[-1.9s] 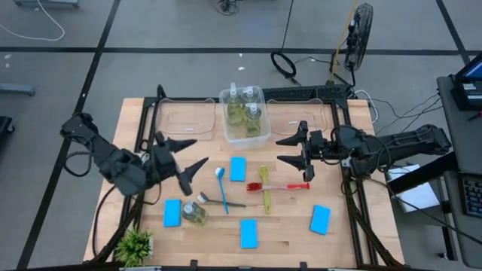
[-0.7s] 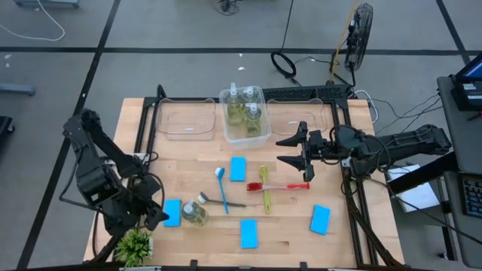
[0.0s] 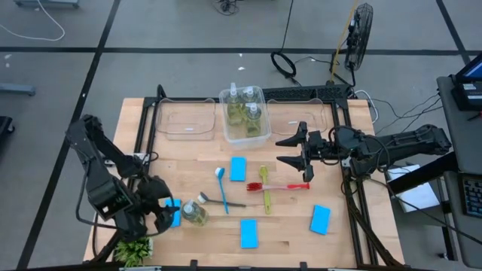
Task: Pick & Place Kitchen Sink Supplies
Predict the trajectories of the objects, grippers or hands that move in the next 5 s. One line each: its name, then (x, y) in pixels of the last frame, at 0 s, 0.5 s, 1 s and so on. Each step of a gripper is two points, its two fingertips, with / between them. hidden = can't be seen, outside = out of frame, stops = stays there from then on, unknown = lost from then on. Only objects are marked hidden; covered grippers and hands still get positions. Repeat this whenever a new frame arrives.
clear soap dispenser bottle: (194, 213) (194, 213) (195, 213) (196, 212) (197, 212) (197, 211) (198, 211) (198, 211) (198, 210) (199, 208) (208, 199)
robot's left gripper: (172, 196)/(179, 209) (178, 198)/(184, 212) (186, 198)/(192, 213) (189, 199)/(195, 214) (192, 195)/(198, 210) (196, 195)/(203, 209) (196, 194)/(203, 208) (199, 200)/(202, 206) (200, 200)/(203, 205) (199, 193)/(202, 198) (209, 178)/(212, 184)
robot's right gripper: (276, 157)/(275, 145) (276, 157)/(275, 145) (276, 156)/(275, 145) (276, 156)/(275, 145) (276, 157)/(275, 145) (276, 157)/(275, 145) (276, 157)/(275, 145) (276, 157)/(275, 145) (276, 157)/(275, 145) (276, 157)/(275, 145) (266, 168)/(264, 156)

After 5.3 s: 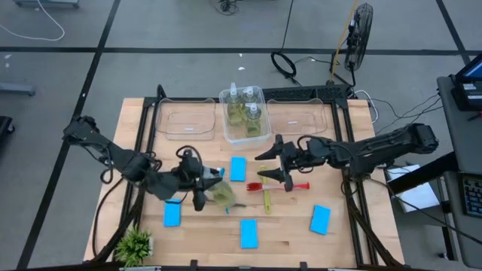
clear soap dispenser bottle: (218, 190) (227, 182) (230, 177) (230, 173) (230, 172) (231, 171) (231, 170) (230, 165) (230, 151) (233, 129) (234, 113)
robot's left gripper: (221, 171)/(223, 177) (230, 161)/(232, 167) (231, 157)/(233, 163) (233, 152)/(235, 158) (234, 152)/(236, 158) (234, 152)/(236, 158) (234, 151)/(236, 157) (230, 141)/(234, 153) (206, 128)/(210, 146) (205, 141)/(209, 156) (204, 145)/(208, 159)
robot's right gripper: (257, 173)/(255, 160) (246, 174)/(244, 156) (237, 180)/(234, 161) (231, 175)/(229, 156) (223, 178)/(220, 159) (223, 173)/(221, 159) (222, 170)/(221, 159) (222, 168)/(221, 158) (224, 154)/(225, 144) (224, 128)/(226, 117) (228, 109)/(232, 99)

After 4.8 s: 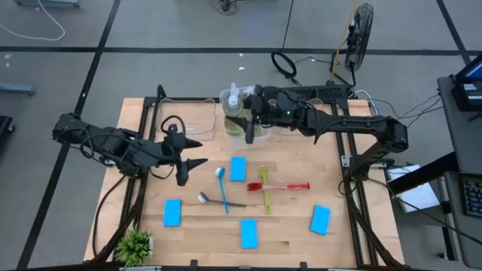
clear soap dispenser bottle: (234, 114) (235, 111) (235, 111) (235, 113) (235, 114) (235, 117) (234, 120) (233, 122) (233, 123) stops
robot's right gripper: (226, 115)/(229, 104) (227, 104)/(233, 95) (229, 102)/(237, 95) (227, 107)/(235, 101) (228, 105)/(237, 100) (227, 110)/(235, 106) (227, 113)/(237, 108) (225, 116)/(236, 110) stops

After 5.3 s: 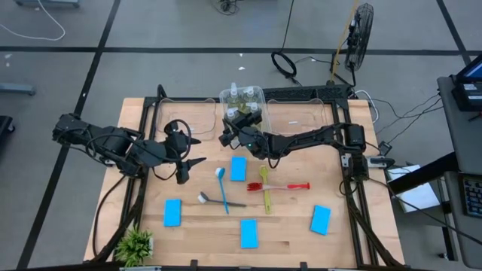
robot's right gripper: (223, 119)/(235, 111) (224, 118)/(236, 110) (224, 118)/(236, 110) (224, 117)/(236, 109) (222, 116)/(238, 105) (222, 116)/(238, 104) (221, 121)/(237, 109) (223, 124)/(238, 111) (221, 133)/(237, 118) (242, 152)/(253, 132) (273, 159)/(283, 138)

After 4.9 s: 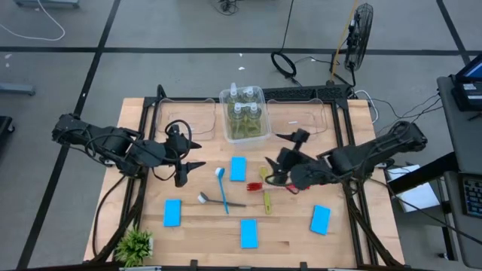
red dish brush: (276, 187) (276, 187) (276, 187) (276, 187) (276, 187) (276, 187) (277, 186) (278, 181) (271, 174) (269, 149) (268, 140)
robot's left gripper: (203, 147)/(206, 163) (203, 148)/(207, 162) (203, 148)/(207, 162) (204, 148)/(208, 161) (204, 148)/(208, 161) (204, 146)/(209, 159) (204, 146)/(209, 159) (204, 146)/(209, 159) (204, 147)/(209, 159) (215, 149)/(219, 162) (244, 143)/(249, 158)
robot's right gripper: (266, 156)/(277, 136) (295, 175)/(299, 154) (302, 187)/(302, 167) (302, 190)/(301, 172) (302, 192)/(302, 175) (301, 193)/(301, 179) (302, 189)/(302, 184) (304, 185)/(304, 183) (295, 188)/(296, 186) (281, 177)/(280, 175) (269, 171)/(268, 169)

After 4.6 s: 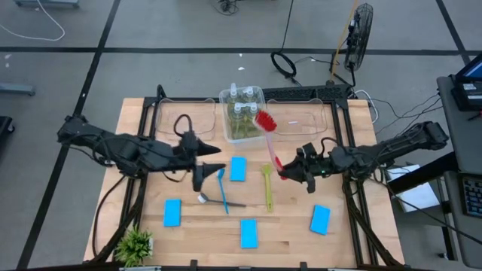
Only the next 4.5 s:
red dish brush: (270, 143) (267, 139) (266, 138) (266, 138) (266, 137) (266, 136) (266, 136) (266, 135) (260, 133) (230, 124)
robot's left gripper: (223, 150)/(226, 165) (248, 141)/(253, 155) (260, 132)/(264, 144) (262, 128)/(265, 139) (263, 129)/(267, 140) (267, 131)/(269, 138) (268, 134)/(269, 136) (268, 135)/(269, 136) (266, 135)/(266, 137) (235, 123)/(235, 125)
robot's right gripper: (278, 173)/(277, 171) (268, 169)/(268, 167) (266, 170)/(265, 168) (266, 169)/(265, 167) (266, 169)/(265, 167) (265, 168)/(265, 166) (265, 168)/(265, 166) (266, 169)/(265, 166) (268, 177)/(266, 168) (272, 182)/(269, 175)

